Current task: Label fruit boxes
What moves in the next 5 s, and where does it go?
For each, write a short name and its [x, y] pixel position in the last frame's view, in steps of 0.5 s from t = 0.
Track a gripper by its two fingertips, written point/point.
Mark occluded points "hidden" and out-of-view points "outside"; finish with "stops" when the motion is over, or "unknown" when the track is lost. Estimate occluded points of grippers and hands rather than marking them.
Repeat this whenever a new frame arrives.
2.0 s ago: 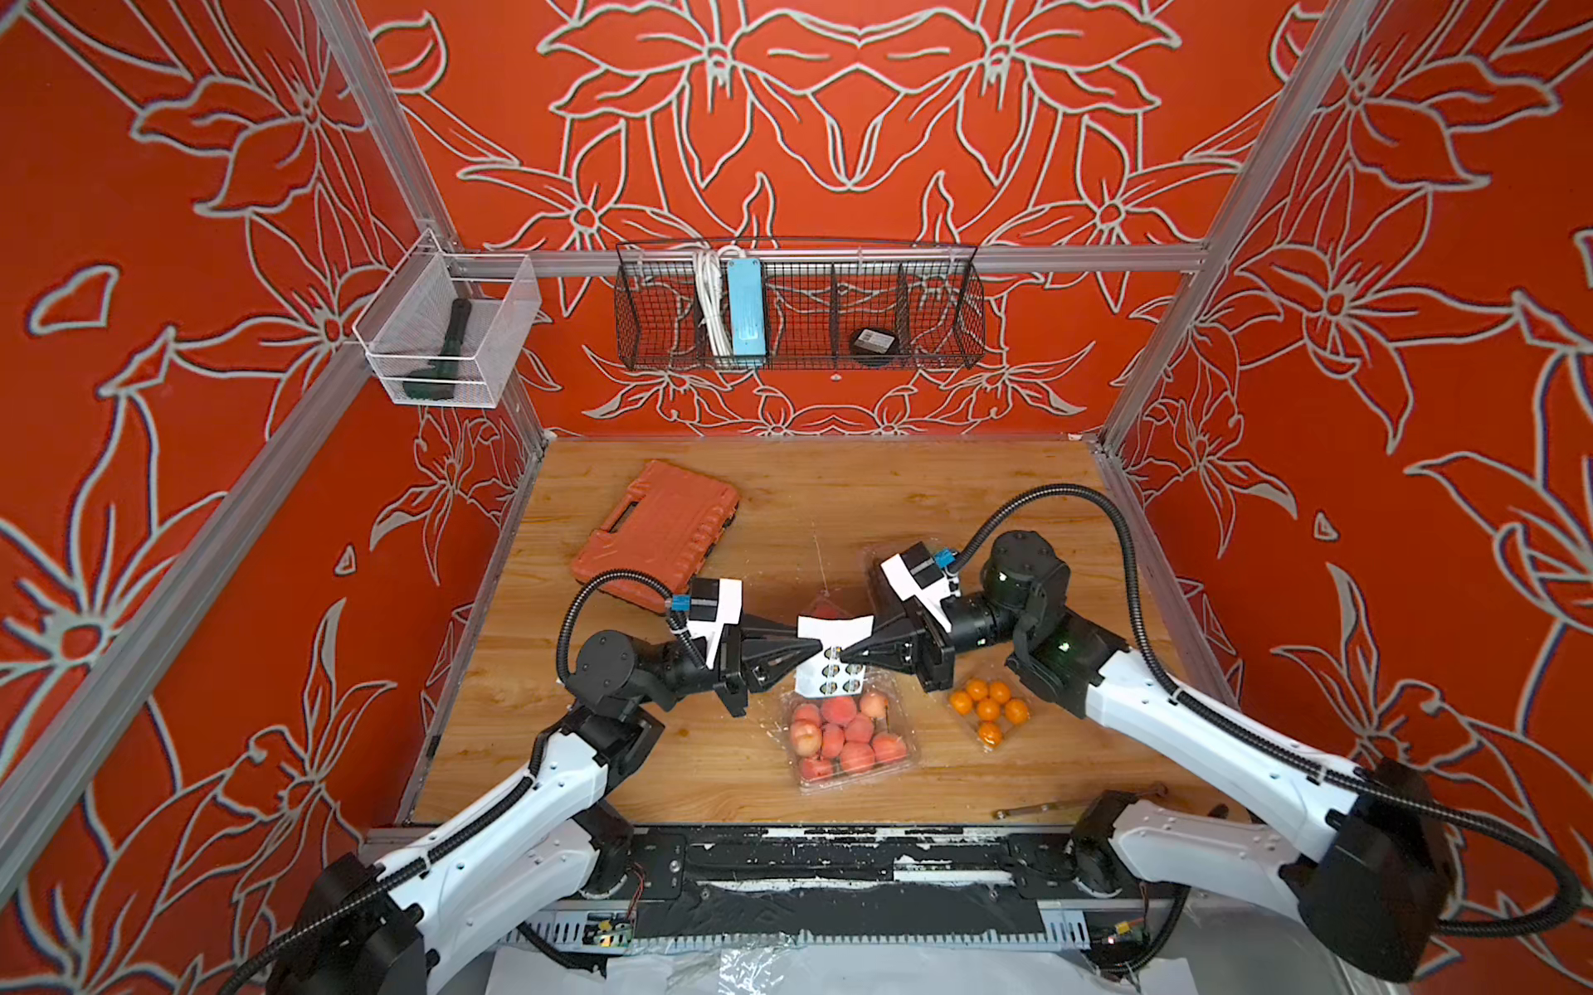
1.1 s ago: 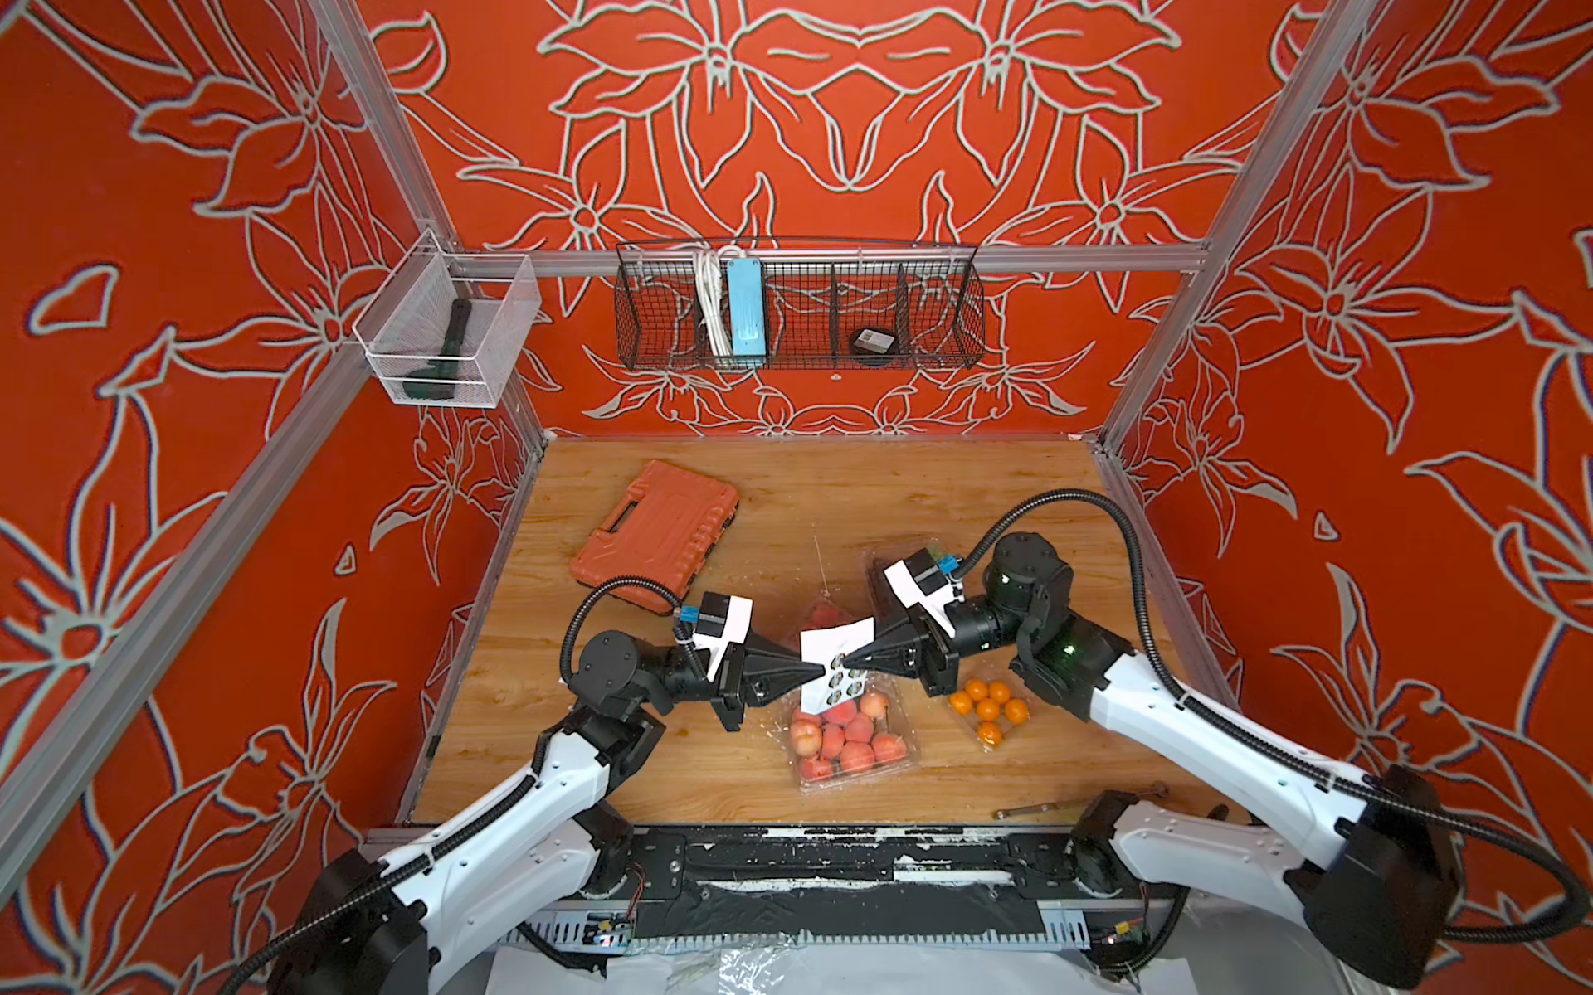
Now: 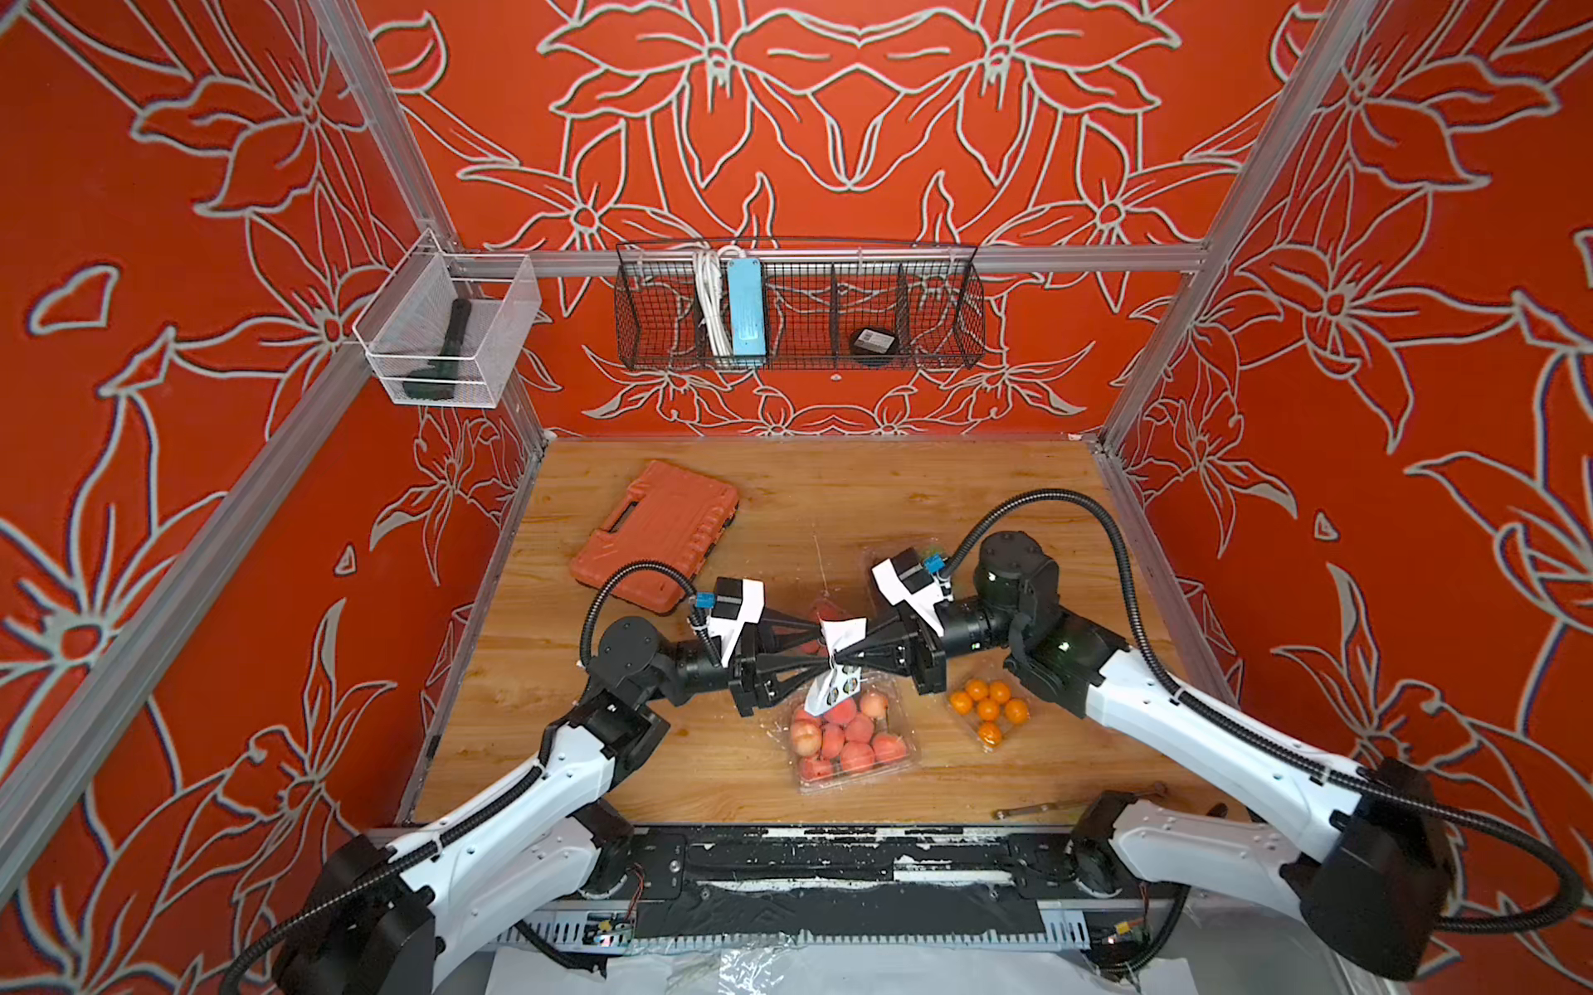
white sticker sheet: [836, 664] [836, 662] [847, 671] [851, 679] [850, 682] [846, 658] [832, 614] [824, 609] stops
robot's left gripper: [826, 631]/[830, 663] [828, 637]/[830, 651] [824, 628]/[828, 679] [824, 659]/[821, 700] [829, 670]/[828, 680] [828, 667]/[828, 668] [819, 618]/[820, 619] stops
robot's right gripper: [836, 658]/[836, 657] [837, 658]/[836, 657] [849, 666]/[848, 664] [858, 682]/[857, 680] [854, 681]/[854, 680] [852, 680]/[847, 662] [836, 624]/[864, 574] [828, 595]/[861, 559] [834, 592]/[847, 571] [836, 592]/[837, 591] [850, 591]/[850, 590]

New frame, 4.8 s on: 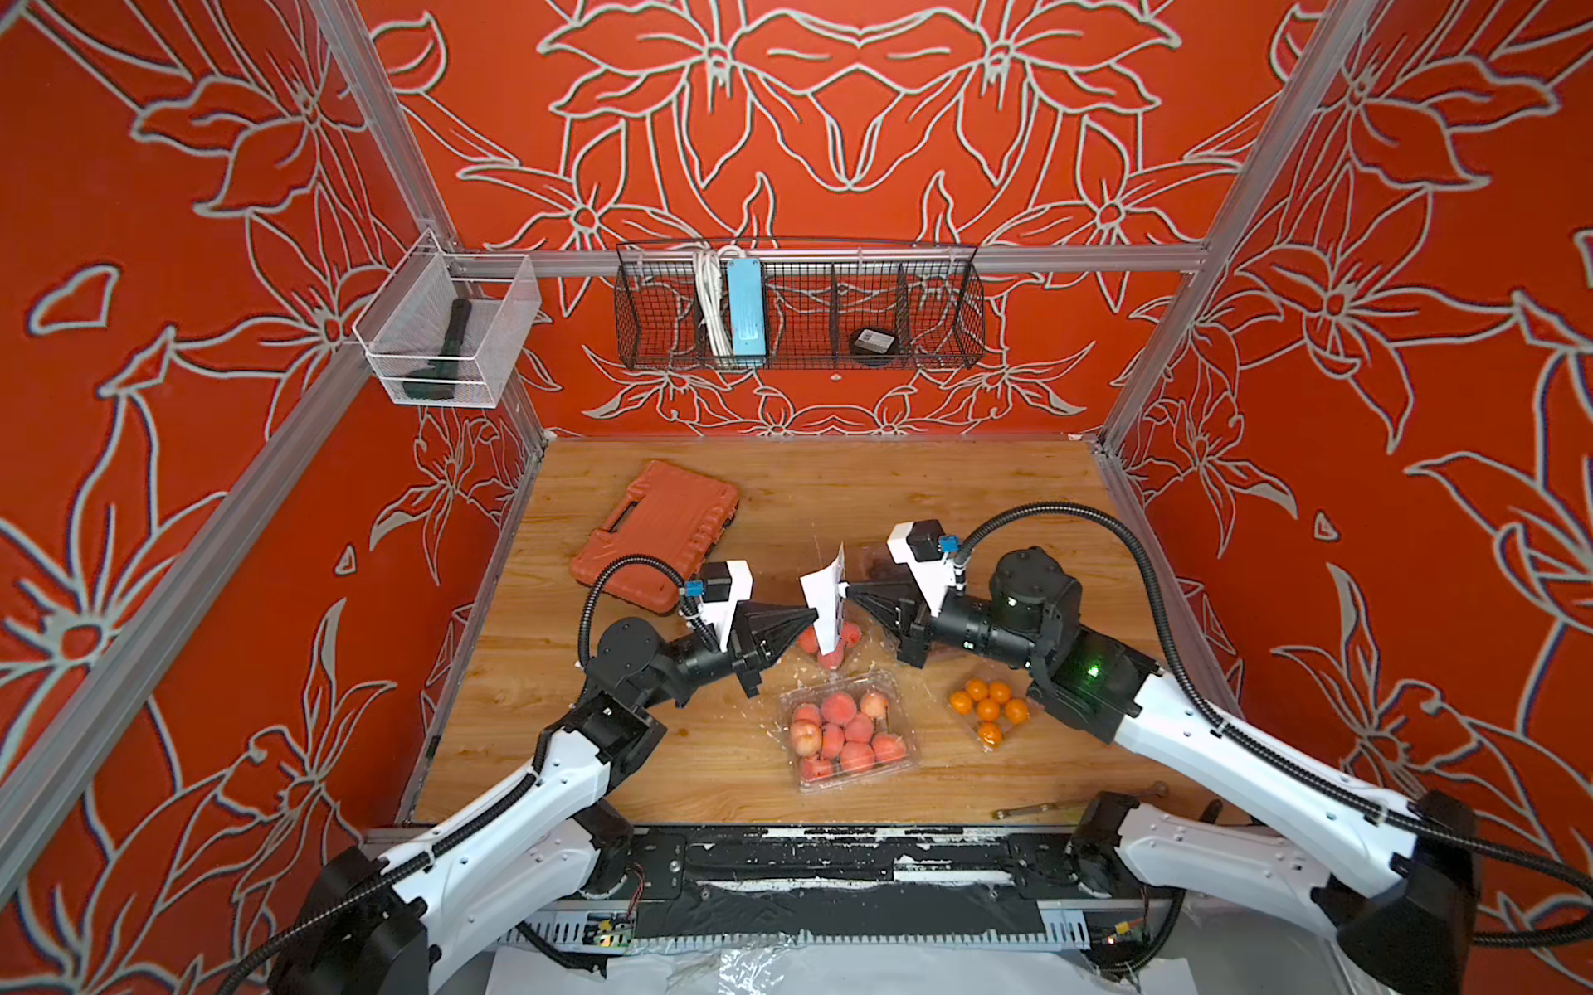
white sticker sheet: [824, 599] [809, 610] [794, 621] [779, 632] [757, 684] [734, 682] [719, 684] [717, 693] [721, 695] hidden hidden
robot's left gripper: [815, 612]/[815, 613] [809, 604]/[809, 605] [800, 597]/[800, 597] [769, 628]/[770, 628] [747, 678]/[747, 678] [727, 680]/[727, 680] [708, 677]/[725, 673] [685, 687]/[733, 673] [685, 691]/[734, 677] [698, 690]/[748, 680] [718, 683]/[719, 683]
robot's right gripper: [847, 591]/[847, 590] [854, 594]/[855, 593] [863, 596]/[864, 595] [872, 636]/[873, 635] [877, 709]/[878, 708] [856, 722]/[858, 721] [835, 733]/[856, 711] [846, 717]/[847, 716] [846, 730]/[854, 722] [859, 710]/[886, 687] [866, 711]/[891, 690]

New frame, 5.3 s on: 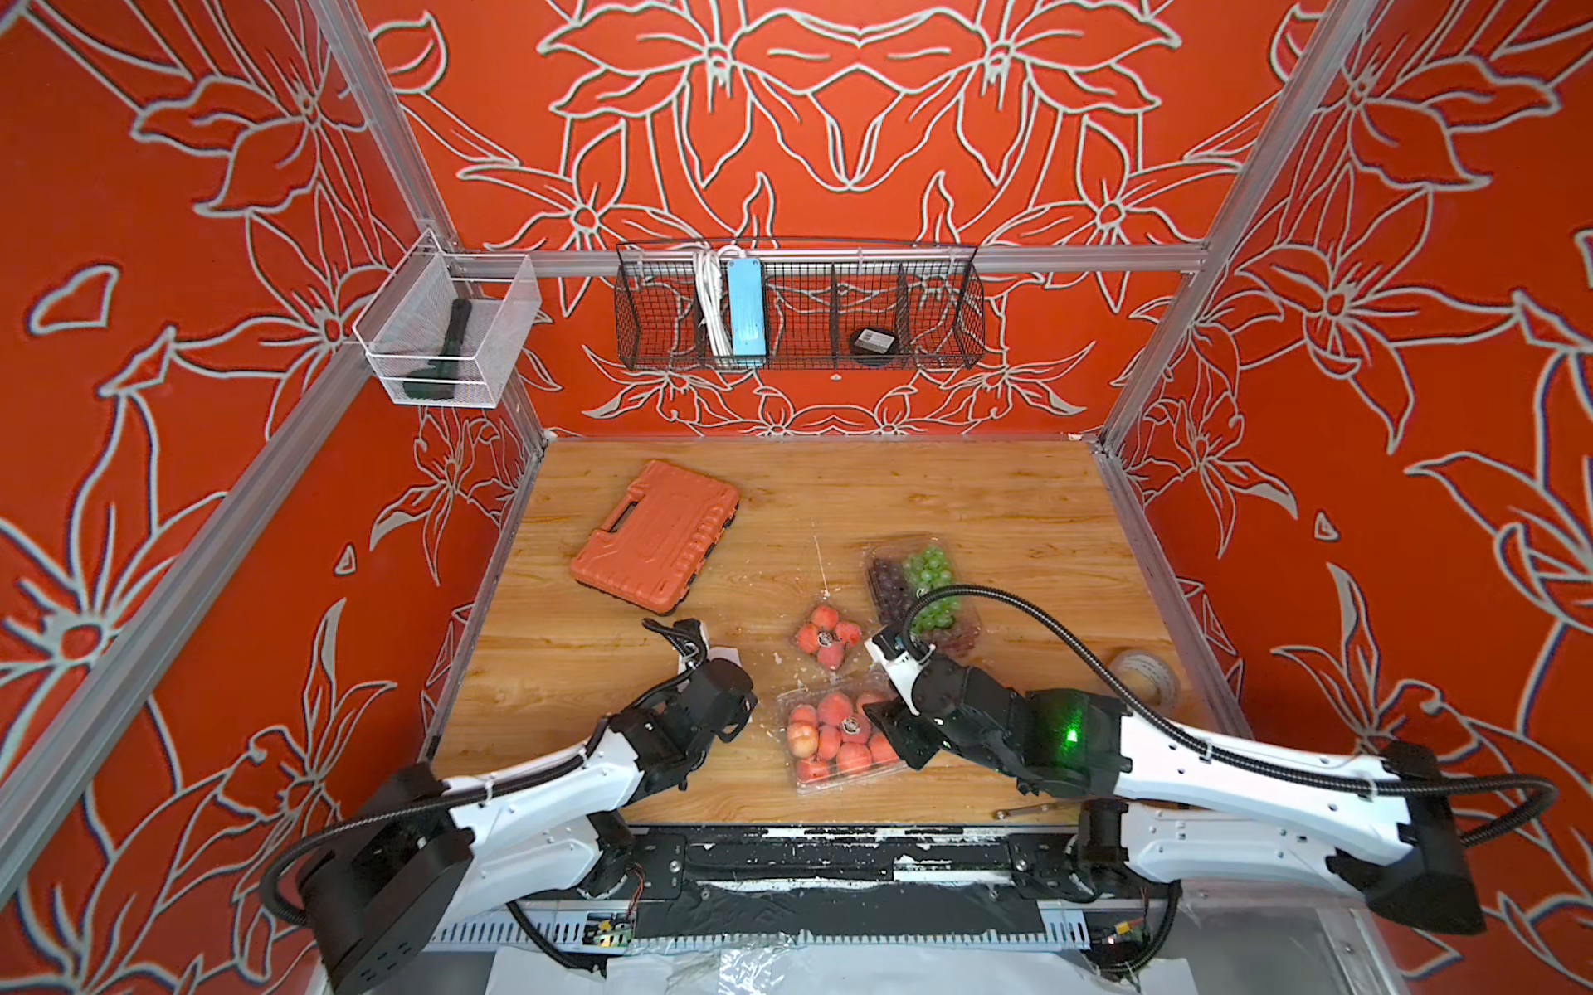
white sticker sheet: [724, 682] [760, 634] [781, 611] [784, 609] [815, 606] [838, 618] [841, 642] stops
robot's left gripper: [721, 673]/[721, 673] [747, 613]/[747, 613] [777, 590]/[778, 590] [778, 593]/[779, 593] [751, 583]/[797, 608] [807, 590]/[838, 651] [831, 629]/[837, 650] [834, 622]/[840, 638] [829, 617]/[835, 636] [829, 594]/[850, 666] [850, 641]/[850, 643]
robot's right gripper: [866, 707]/[891, 685] [828, 657]/[862, 622] [816, 604]/[835, 584] [800, 601]/[806, 594] [827, 597]/[828, 596] [868, 627]/[867, 625] stops

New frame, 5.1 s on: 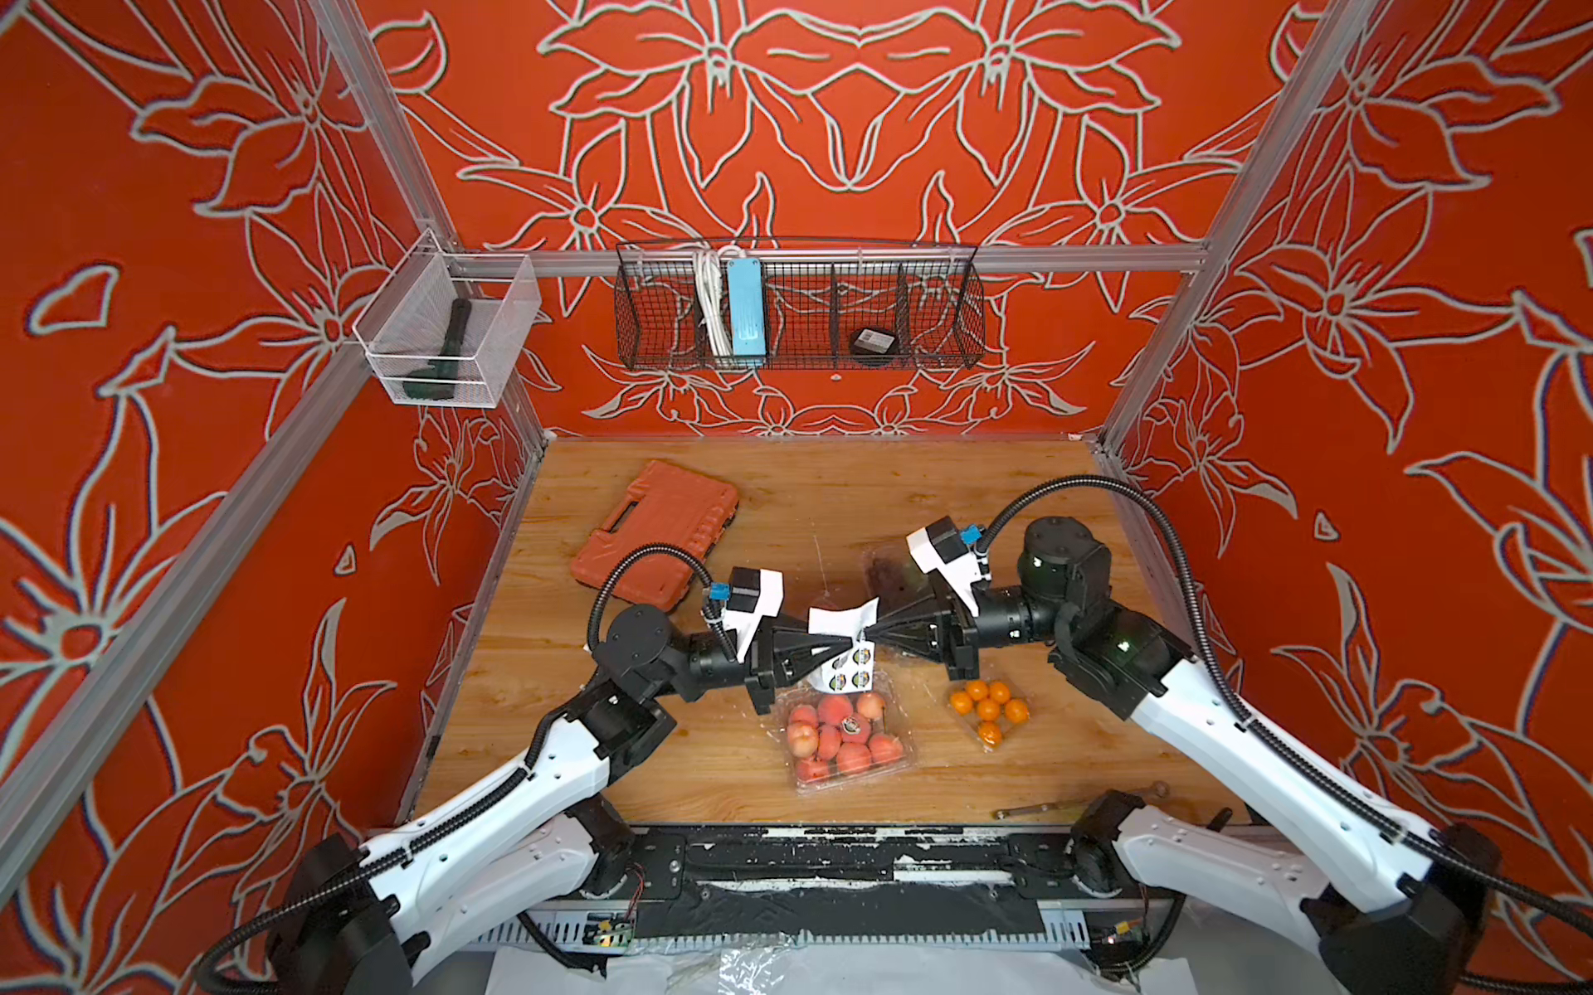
white sticker sheet: [841, 647] [841, 639] [841, 639] [841, 645] [843, 642] [842, 639] [841, 639] [839, 639] [836, 649] [830, 631] [823, 613]

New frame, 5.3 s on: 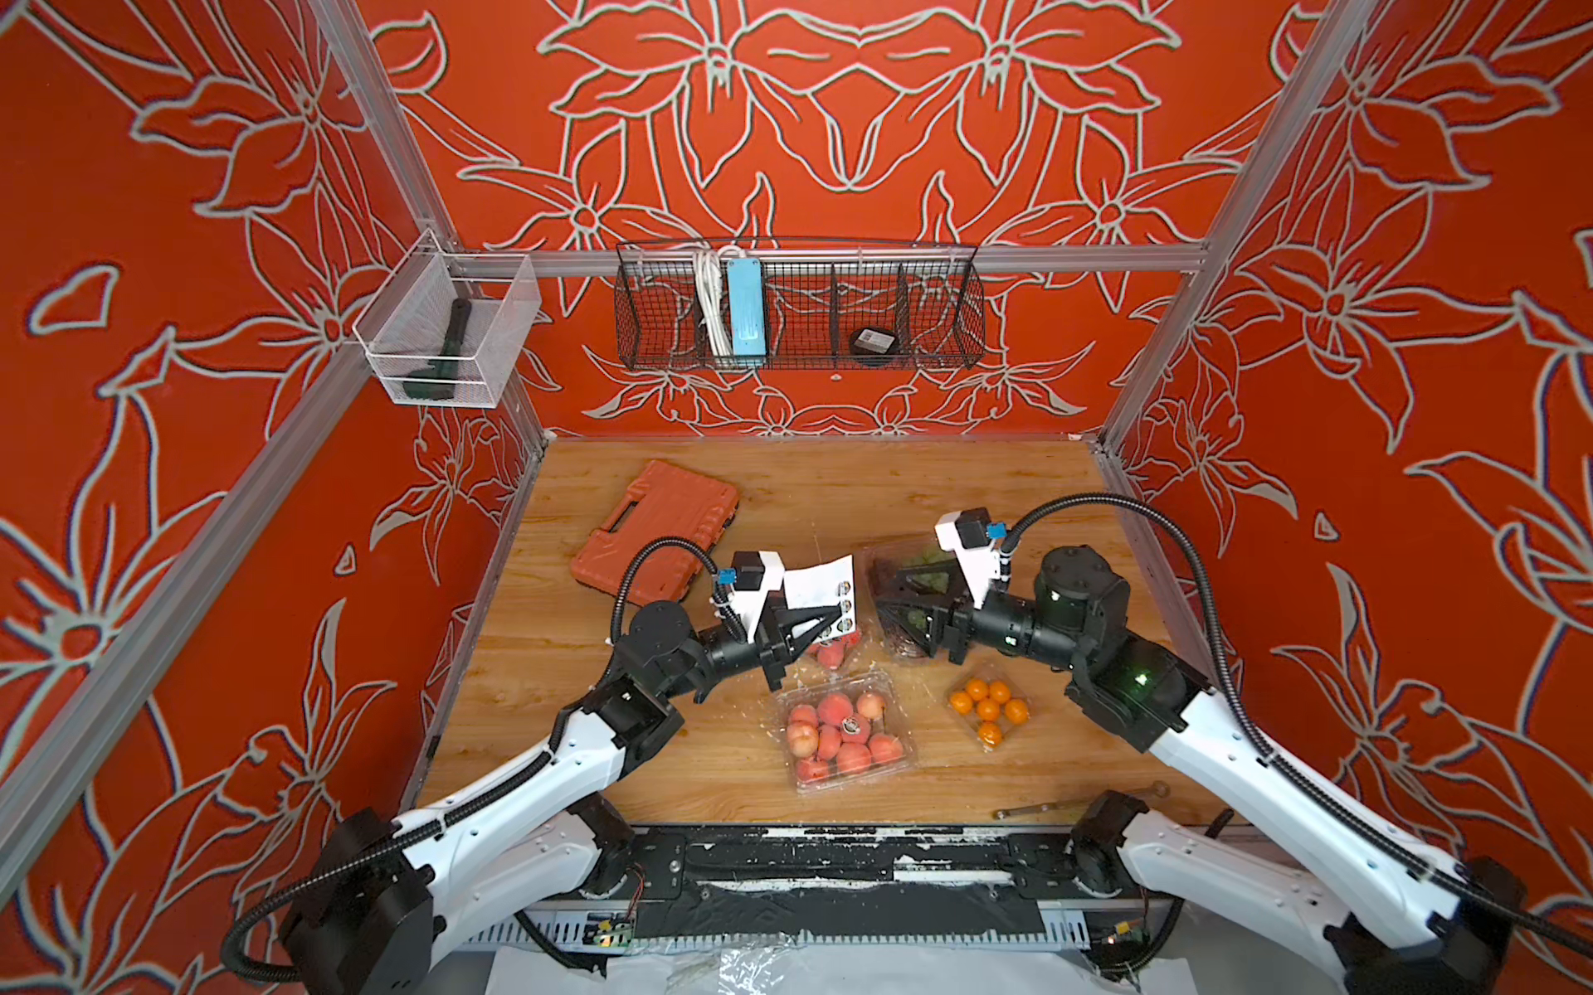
white sticker sheet: [819, 602] [808, 576] [804, 574] [800, 572] [802, 574] [801, 573] [752, 642] [723, 674] stops
robot's left gripper: [839, 610]/[839, 611] [825, 585]/[825, 586] [824, 586]/[824, 586] [824, 586]/[824, 586] [823, 585]/[824, 585] [820, 583]/[821, 583] [769, 644]/[770, 644] [710, 686]/[749, 683] [680, 680]/[738, 670] [688, 679]/[745, 671] [693, 675]/[748, 669]
robot's right gripper: [875, 603]/[894, 577] [828, 581]/[852, 562] [814, 565]/[824, 557] [822, 558]/[823, 557] [838, 557]/[839, 556] [854, 559]/[855, 558] [884, 596]/[885, 595] [936, 658]/[937, 657] [994, 686]/[996, 685] [990, 695]/[991, 695] [968, 695]/[998, 691]

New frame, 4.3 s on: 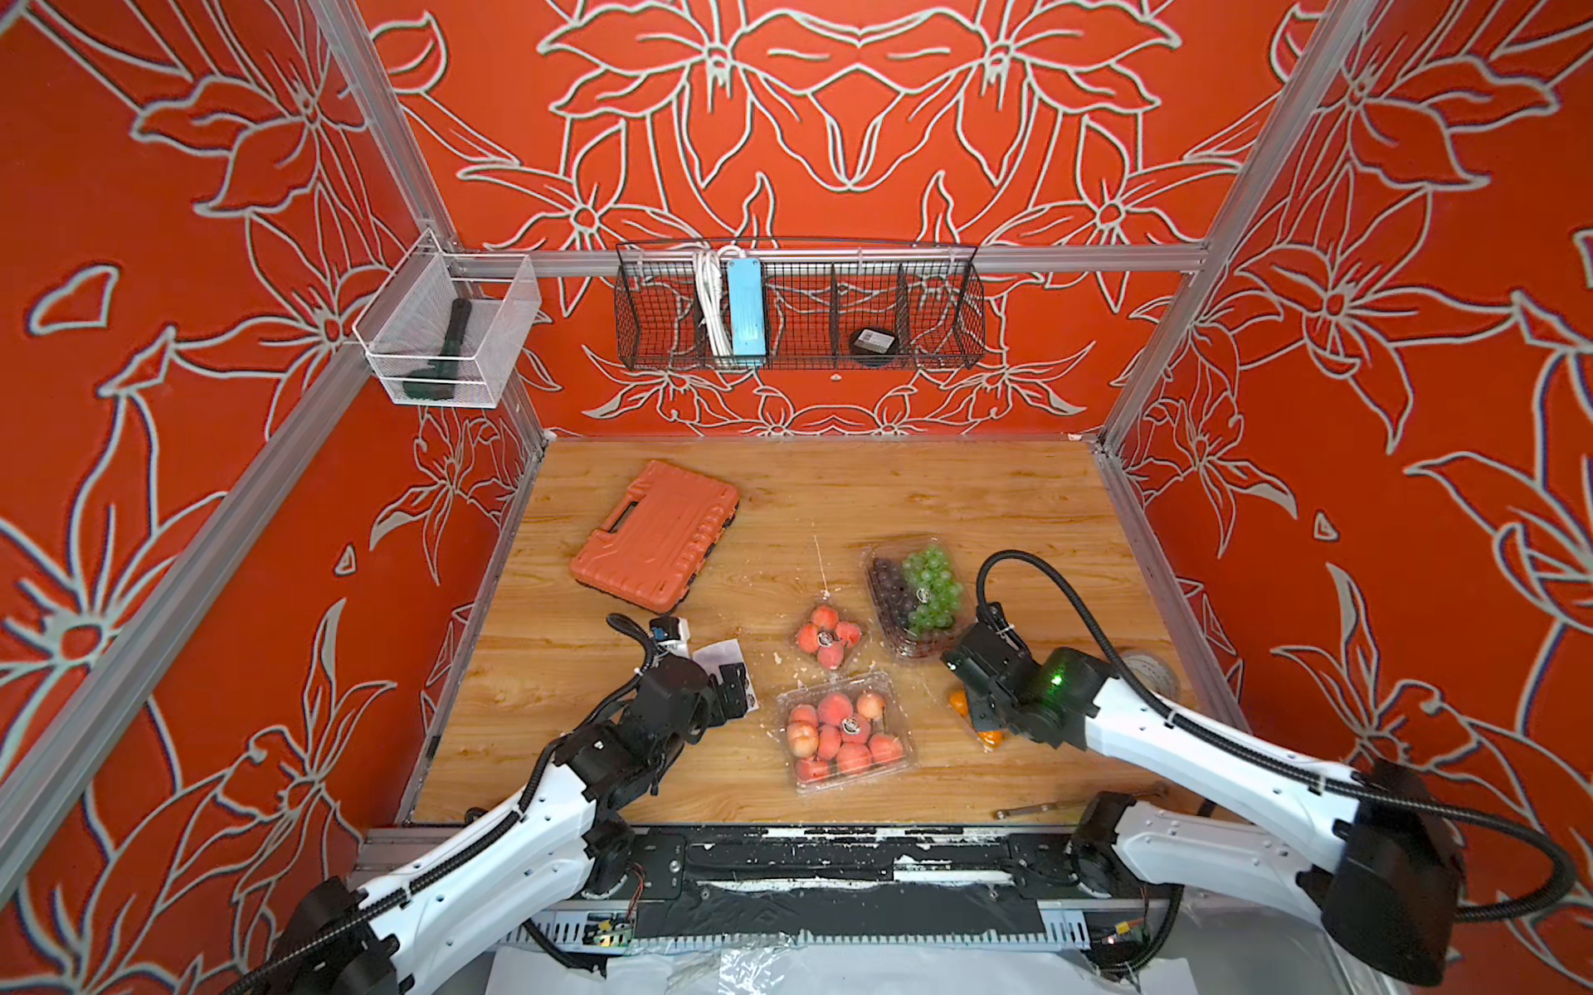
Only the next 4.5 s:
robot's left gripper: [684, 677]/[741, 668] [692, 675]/[748, 669] [693, 674]/[748, 668] [692, 674]/[748, 668] [649, 606]/[711, 594] [597, 616]/[659, 606] [617, 592]/[677, 589] stops
robot's right gripper: [998, 689]/[999, 689] [984, 697]/[986, 697] [988, 693]/[989, 693] [974, 697]/[1004, 694] [954, 588]/[1023, 588] [1012, 584]/[1075, 584] [1029, 572]/[1094, 580] [1022, 579]/[1085, 586] [1020, 579]/[1083, 586] [1010, 574]/[1073, 575]

